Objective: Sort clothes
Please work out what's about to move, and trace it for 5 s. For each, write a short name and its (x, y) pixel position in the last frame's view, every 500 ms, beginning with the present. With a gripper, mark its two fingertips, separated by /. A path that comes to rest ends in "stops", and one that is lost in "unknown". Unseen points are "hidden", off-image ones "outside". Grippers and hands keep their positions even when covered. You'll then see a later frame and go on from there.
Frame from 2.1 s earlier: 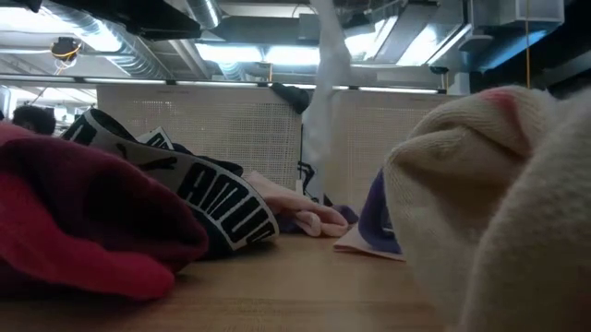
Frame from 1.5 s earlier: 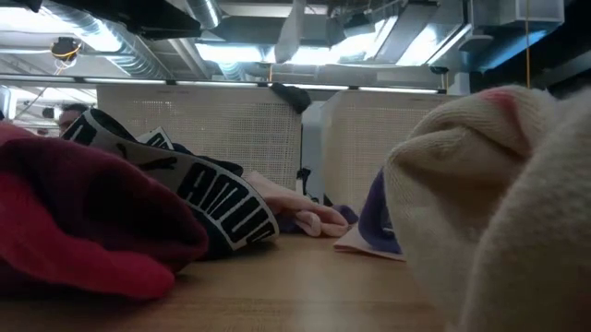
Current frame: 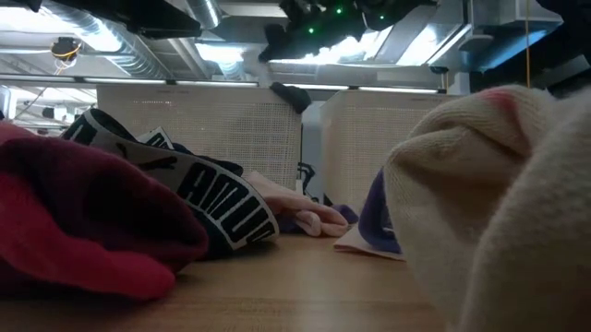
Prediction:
dark grey sock: (292, 96) (292, 96) (291, 96) (288, 95) (289, 94) (282, 89) (266, 82) hidden hidden hidden hidden
robot's right gripper: (261, 58)/(266, 59) (283, 45)/(289, 48) (314, 93)/(319, 89) (295, 98)/(305, 95) (299, 93)/(300, 93) (290, 45)/(290, 45) (268, 59)/(269, 59) (267, 75)/(278, 75) (323, 33)/(327, 39) (422, 80)/(415, 87) (528, 148)/(498, 152)

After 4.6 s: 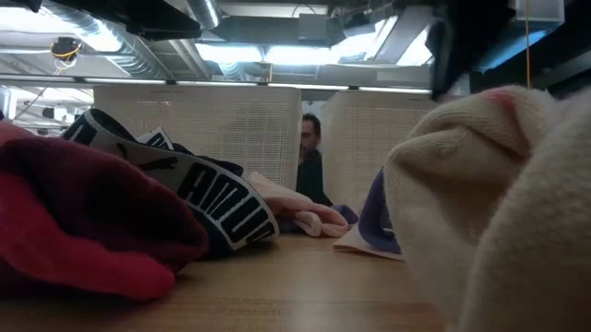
maroon garment: hidden hidden hidden hidden hidden (416, 58) (399, 42) (400, 55) hidden hidden hidden
robot's right gripper: (450, 96)/(440, 104) (522, 160)/(490, 161) (522, 202)/(489, 193) (501, 174)/(498, 174) (437, 28)/(436, 28) outside outside (398, 27)/(398, 27) (395, 114)/(396, 113) (391, 123)/(398, 122) (408, 68)/(419, 71)

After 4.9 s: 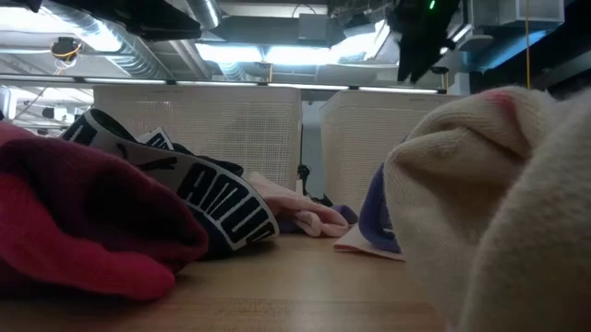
dark burgundy garment with white tag: hidden hidden hidden hidden hidden hidden hidden hidden (401, 22) (404, 35) (399, 79)
robot's right gripper: (400, 79)/(412, 81) (458, 40)/(466, 50) outside outside outside outside outside (485, 49)/(486, 49) outside (422, 3)/(423, 3) (404, 58)/(404, 58)

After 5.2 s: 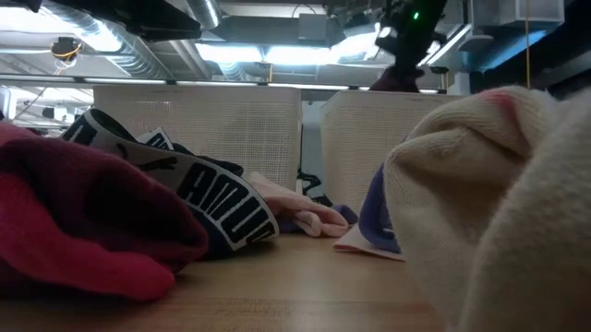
light pink underwear: (388, 240) (388, 240) (388, 240) (388, 240) (388, 240) (388, 240) (388, 240) (388, 240) (388, 240) (385, 235) (408, 143)
robot's right gripper: (396, 82)/(397, 82) (383, 121)/(385, 121) (379, 123)/(391, 121) (390, 91)/(401, 93) (430, 56)/(435, 64) (501, 53)/(498, 64) (523, 154)/(516, 156) (486, 205)/(487, 207) (491, 232)/(492, 229) (486, 224)/(486, 224) (432, 98)/(432, 98)

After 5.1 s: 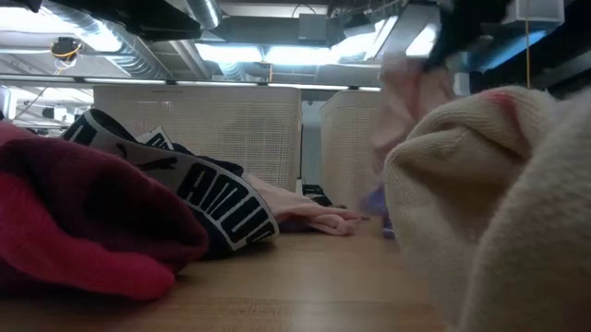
light pink underwear: (414, 120) (420, 113) (407, 82) (398, 39) (410, 49) hidden hidden hidden hidden hidden hidden
purple garment: (386, 208) (379, 211) stops
robot's right gripper: (423, 67)/(423, 67) (417, 41)/(418, 41) (408, 14)/(408, 14) outside outside (402, 60)/(403, 60) (398, 114)/(399, 113) (390, 130)/(391, 129) (383, 116)/(395, 115) (407, 57)/(418, 66) (460, 24)/(470, 37)

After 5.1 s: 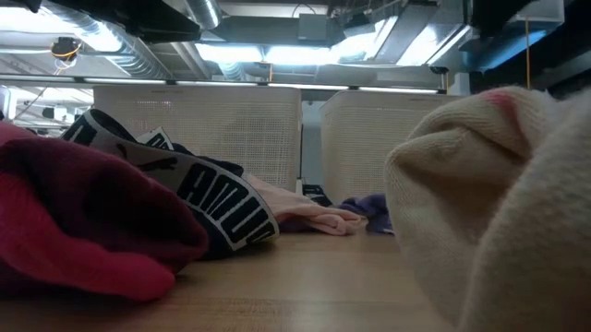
pink sock: hidden hidden hidden hidden hidden hidden hidden (408, 101) (384, 53) hidden hidden
robot's right gripper: (474, 30)/(483, 43) (506, 127)/(514, 127) (499, 188)/(497, 172) (491, 201)/(486, 186) (487, 201)/(485, 195) (468, 177)/(468, 176) (437, 84)/(437, 84) (414, 26)/(414, 26) outside (419, 32)/(420, 32) (400, 82)/(401, 82)

